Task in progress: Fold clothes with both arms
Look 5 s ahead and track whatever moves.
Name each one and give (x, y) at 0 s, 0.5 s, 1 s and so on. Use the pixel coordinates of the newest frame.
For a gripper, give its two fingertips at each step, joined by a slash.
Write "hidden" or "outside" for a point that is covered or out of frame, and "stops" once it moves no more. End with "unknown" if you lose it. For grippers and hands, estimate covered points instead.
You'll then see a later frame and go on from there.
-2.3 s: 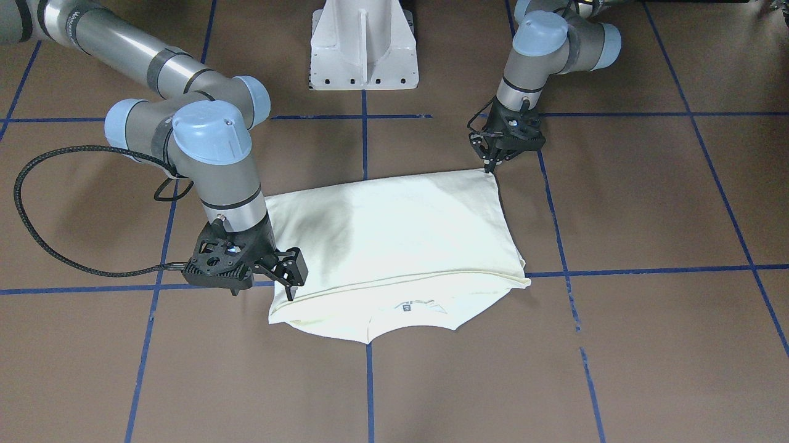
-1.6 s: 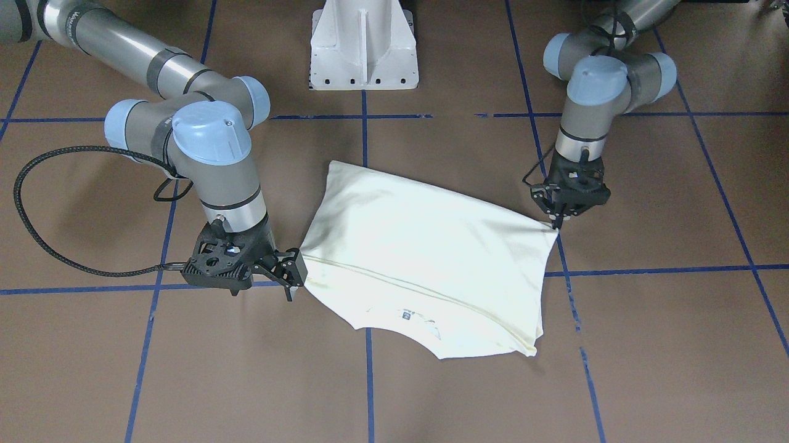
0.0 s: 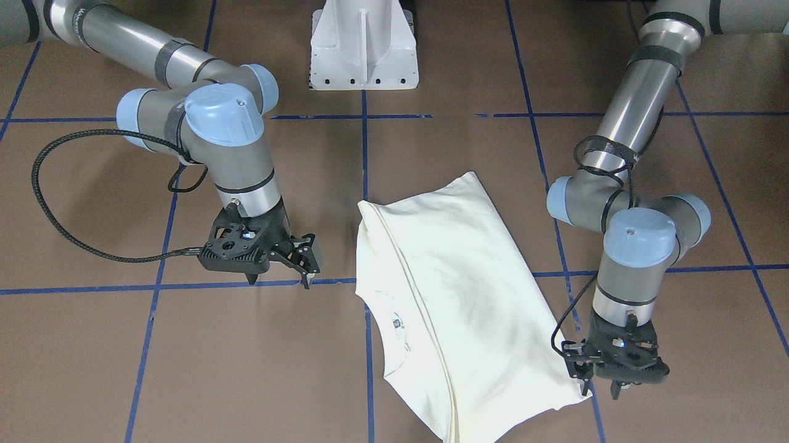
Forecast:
white T-shirt: (464, 308) (464, 308) (464, 308) (464, 308) (464, 308) (463, 308) (462, 307) (443, 294) (402, 266) (368, 243) (365, 241)
robot's left gripper: (611, 396)/(585, 393) (640, 373)/(586, 359) (643, 368)/(589, 353) stops
robot's right gripper: (308, 285)/(257, 282) (357, 266)/(312, 260) (377, 272)/(341, 266) (373, 269)/(347, 266) (372, 266)/(353, 263) (363, 264)/(363, 264) (365, 264)/(365, 264) (343, 238)/(343, 238) (320, 194)/(320, 194) (290, 166)/(290, 166) (296, 156)/(287, 156)

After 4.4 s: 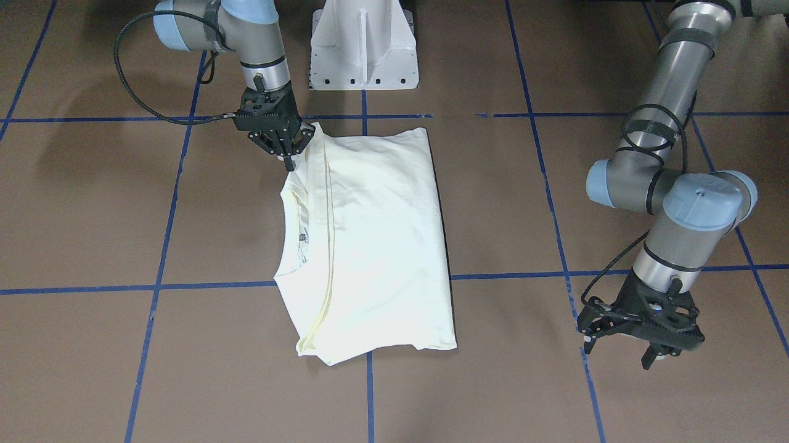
robot's left gripper: (642, 366)/(588, 352) (641, 366)/(587, 351) (622, 349)/(571, 331) (626, 328)/(576, 309) (648, 277)/(599, 258) (651, 266)/(602, 247) stops
robot's right gripper: (293, 170)/(293, 170) (293, 157)/(288, 157) (318, 150)/(286, 155) (339, 145)/(296, 154) (346, 139)/(303, 152) (331, 130)/(297, 143) (319, 124)/(302, 131) (315, 124)/(303, 129) (310, 124)/(310, 124) (323, 111)/(301, 121) (317, 115)/(298, 124)

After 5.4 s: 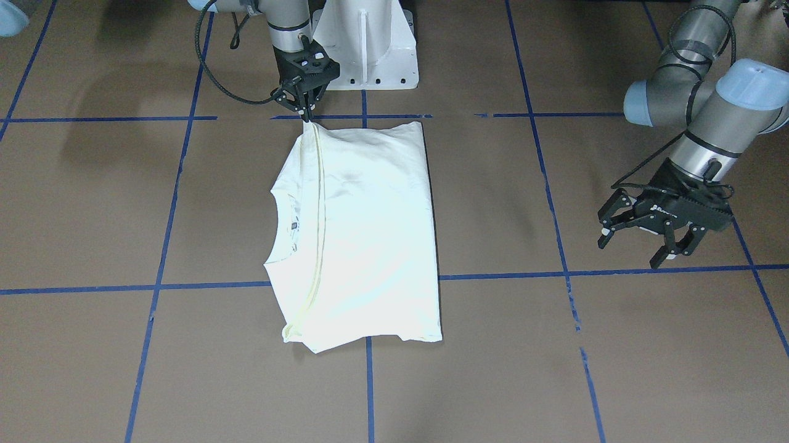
robot's left gripper: (650, 267)/(601, 248) (650, 267)/(601, 248) (651, 267)/(602, 248) (651, 268)/(602, 249) (648, 265)/(599, 247) (598, 218)/(558, 206) (484, 160)/(460, 156) (425, 127)/(405, 127) (411, 126)/(391, 126) stops
robot's right gripper: (310, 119)/(306, 121) (307, 121)/(306, 122) (283, 128)/(282, 128) (283, 121)/(282, 122) (301, 120)/(274, 124) (300, 130)/(267, 134) (295, 139)/(267, 140) stops

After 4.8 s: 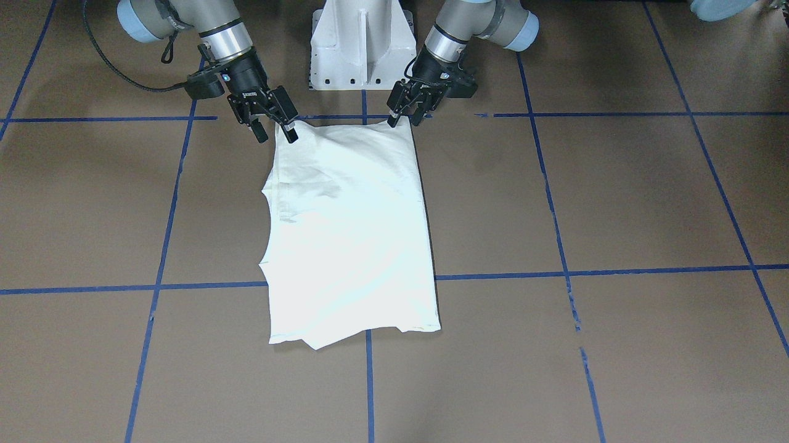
robot's left gripper: (412, 126)/(390, 127) (411, 124)/(389, 125) (402, 125)/(391, 125) stops
robot's right gripper: (294, 142)/(266, 142) (294, 142)/(266, 142) (294, 142)/(266, 142) (295, 144)/(268, 143) (317, 139)/(294, 131) (315, 141)/(298, 130) (316, 138)/(299, 126) (315, 136)/(297, 124) (318, 137)/(300, 125) (319, 139)/(306, 130) (315, 140)/(308, 135)

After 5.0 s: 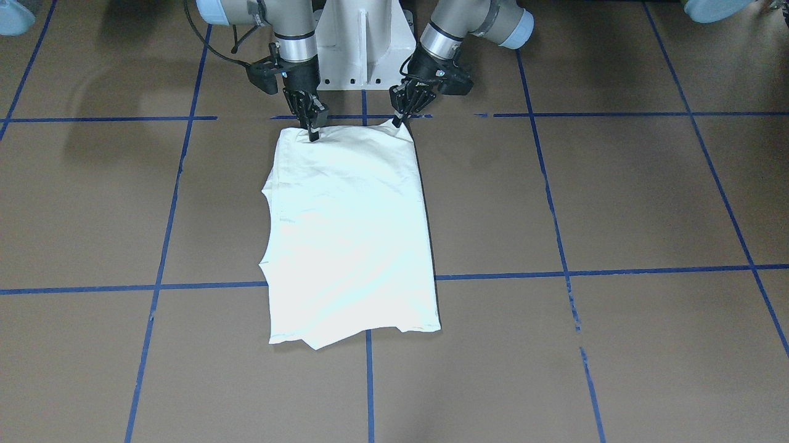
white T-shirt: (349, 231) (352, 204) (354, 176) (357, 149) (361, 157) (362, 169) (362, 178) (361, 186) stops
robot's left gripper: (396, 127)/(395, 127) (395, 126)/(394, 126) (390, 104)/(389, 104) (400, 44)/(399, 43) (404, 52)/(403, 52) (407, 116)/(406, 116) (404, 168)/(403, 168) (402, 199)/(401, 200) (402, 207)/(401, 207) stops
robot's right gripper: (315, 140)/(308, 135) (311, 138)/(311, 138) (312, 113)/(312, 112) (300, 53)/(299, 52) (306, 67)/(305, 67) (317, 123)/(316, 122) (314, 171)/(313, 171) (313, 188)/(312, 188) (309, 195)/(308, 194) (304, 199)/(304, 198) (304, 202)/(300, 199)

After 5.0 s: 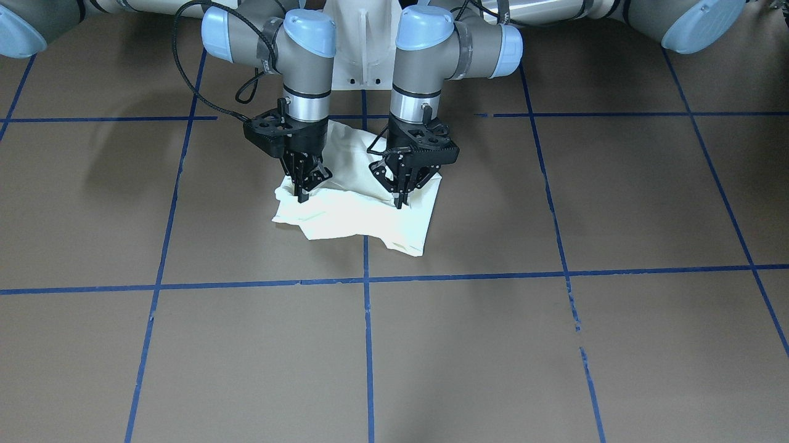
robot's left gripper: (400, 208)/(399, 208) (424, 201)/(392, 200) (445, 185)/(398, 180) (446, 185)/(399, 179) (446, 185)/(399, 179) (445, 184)/(398, 179) (443, 188)/(398, 181) (427, 184)/(391, 173) (415, 175)/(388, 166) (420, 173)/(393, 165) (413, 173)/(402, 170)
robot's right gripper: (303, 201)/(300, 199) (322, 196)/(298, 182) (341, 173)/(301, 162) (336, 178)/(296, 170) (327, 192)/(286, 183) (293, 240)/(249, 228) (266, 277)/(218, 262) (273, 278)/(224, 265) stops

